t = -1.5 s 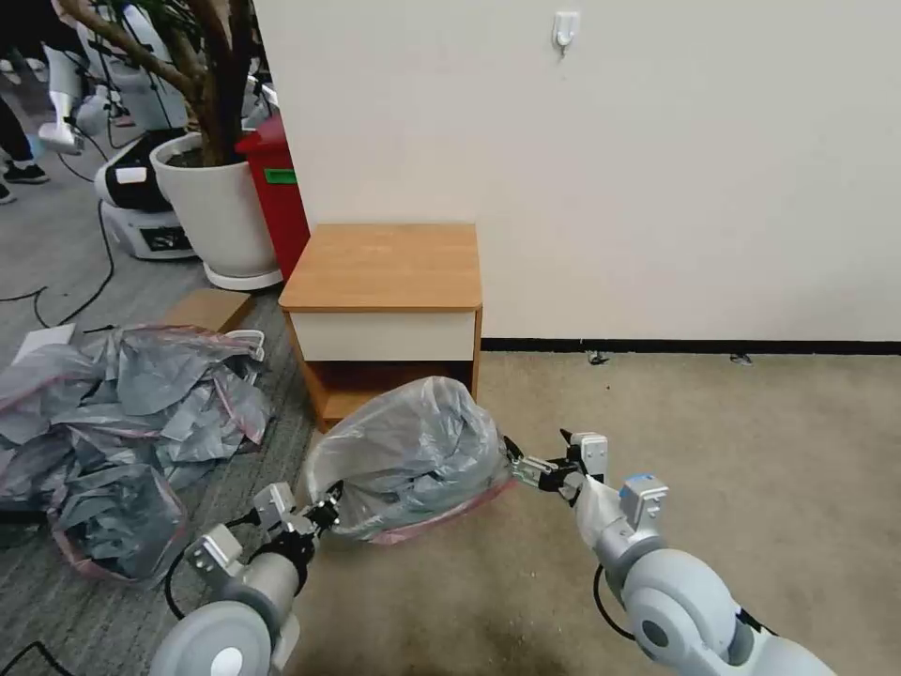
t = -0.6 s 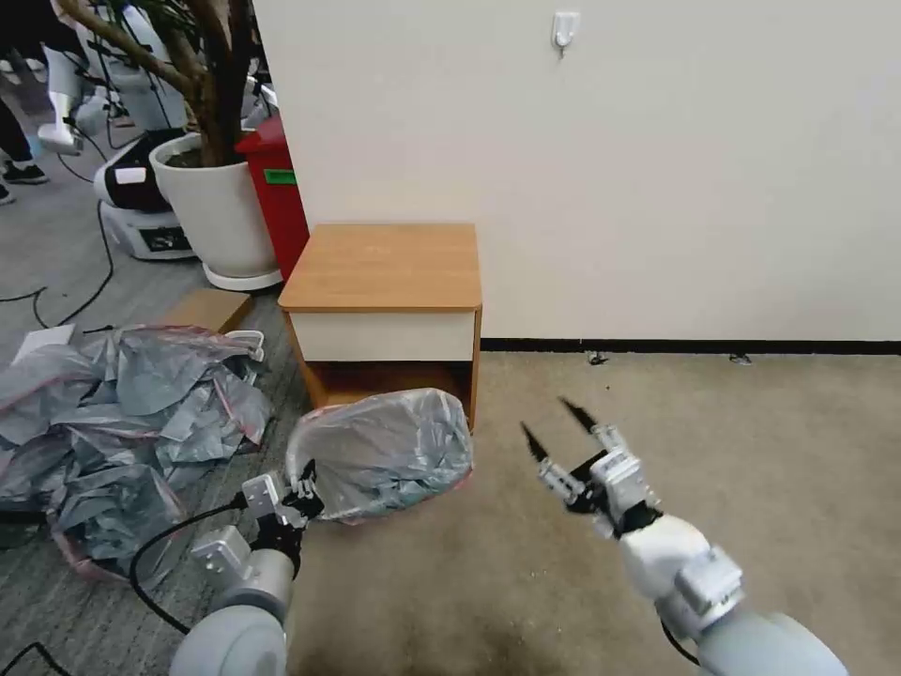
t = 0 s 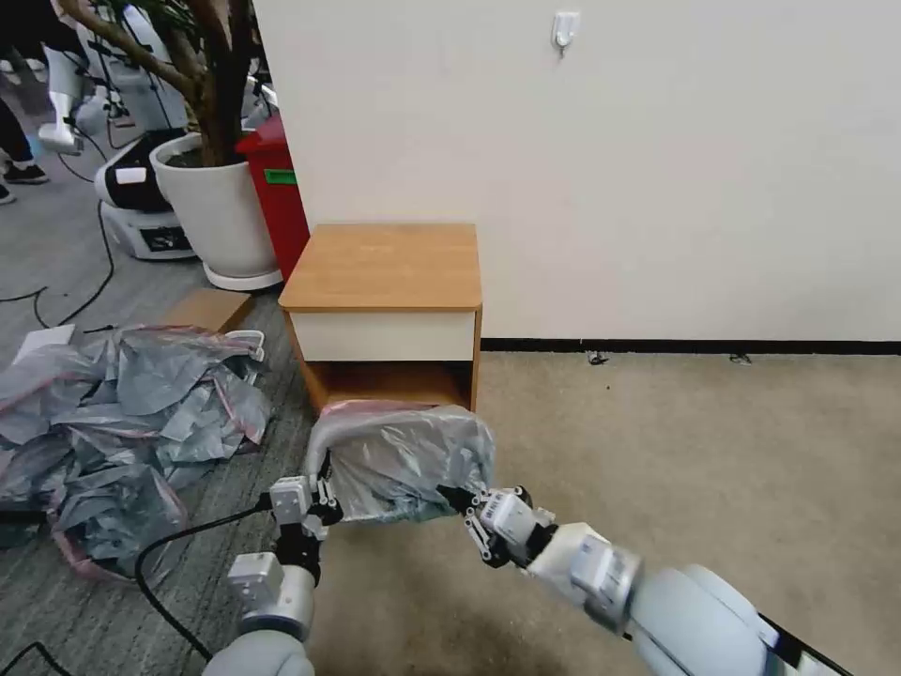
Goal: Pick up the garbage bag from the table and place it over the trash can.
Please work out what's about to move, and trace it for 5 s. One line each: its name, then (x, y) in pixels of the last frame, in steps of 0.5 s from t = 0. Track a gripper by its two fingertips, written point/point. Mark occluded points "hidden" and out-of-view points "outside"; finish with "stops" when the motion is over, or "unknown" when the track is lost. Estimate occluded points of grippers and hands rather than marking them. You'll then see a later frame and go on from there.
grey plastic garbage bag: (400, 462) (412, 470) (423, 478) (431, 482) (436, 482) (441, 484) (447, 486) stops
beige rectangular trash can: (400, 463) (412, 470) (423, 476) (431, 480) (436, 481) (441, 482) (447, 484) (448, 487) stops
robot's left gripper: (326, 453)/(327, 453) (336, 457)/(337, 457) (351, 464)/(352, 464) (361, 467)/(362, 467) (367, 469)/(368, 469) (370, 466)/(371, 466) (377, 464)/(378, 464) (376, 463)/(377, 463) (375, 463)/(376, 463) (376, 466)/(377, 466) (376, 471)/(378, 471)
robot's right gripper: (441, 489)/(441, 490) (438, 484)/(438, 484) (441, 472)/(441, 472) (443, 469)/(443, 469) (440, 474)/(440, 474) (443, 476)/(443, 476) (446, 472)/(446, 472) (456, 473)/(456, 473) (458, 475)/(458, 476) (456, 480)/(456, 480) (453, 481)/(453, 481)

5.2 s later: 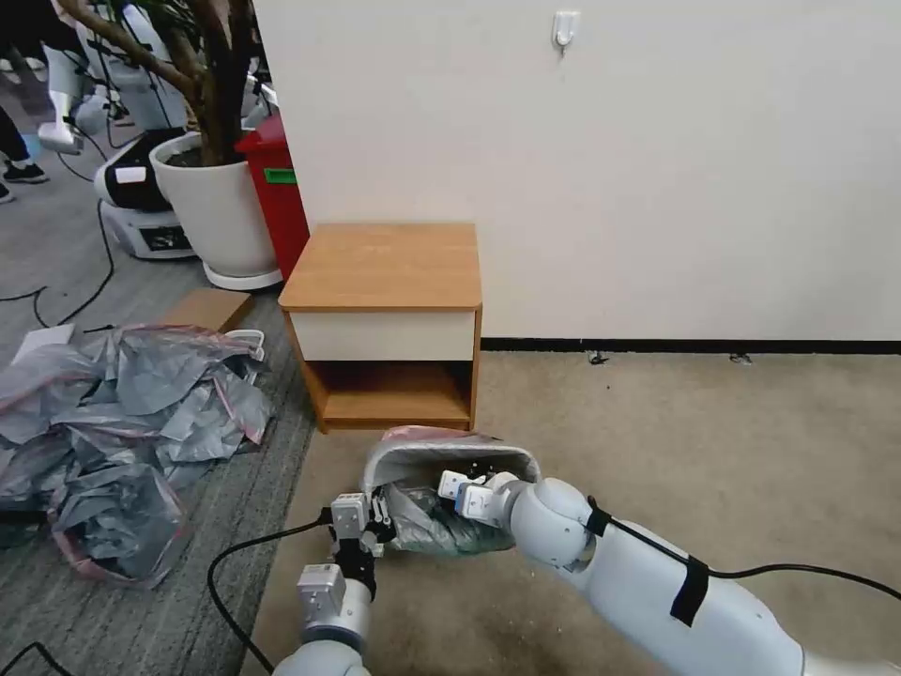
grey plastic garbage bag: (449, 492) (454, 493) (452, 491) (448, 491) (454, 496) (459, 507) (450, 513) (446, 507) stops
beige rectangular trash can: (449, 490) (454, 491) (452, 490) (448, 490) (454, 495) (458, 507) (448, 514) stops
robot's left gripper: (378, 472)/(379, 472) (384, 470)/(385, 470) (382, 474)/(383, 474) (374, 478)/(375, 478) (384, 492)/(385, 492) (382, 517)/(383, 516) (374, 517)/(375, 516) (372, 515)/(383, 510) (347, 516)/(388, 499) (314, 473)/(372, 455) (235, 414)/(313, 410)
robot's right gripper: (451, 478)/(451, 479) (456, 482)/(456, 482) (454, 477)/(454, 477) (465, 476)/(465, 476) (542, 398)/(542, 398) (706, 353)/(666, 359) (749, 380)/(657, 387) (760, 390)/(659, 397) (758, 392)/(657, 398) (750, 385)/(653, 391) (711, 407)/(626, 417)

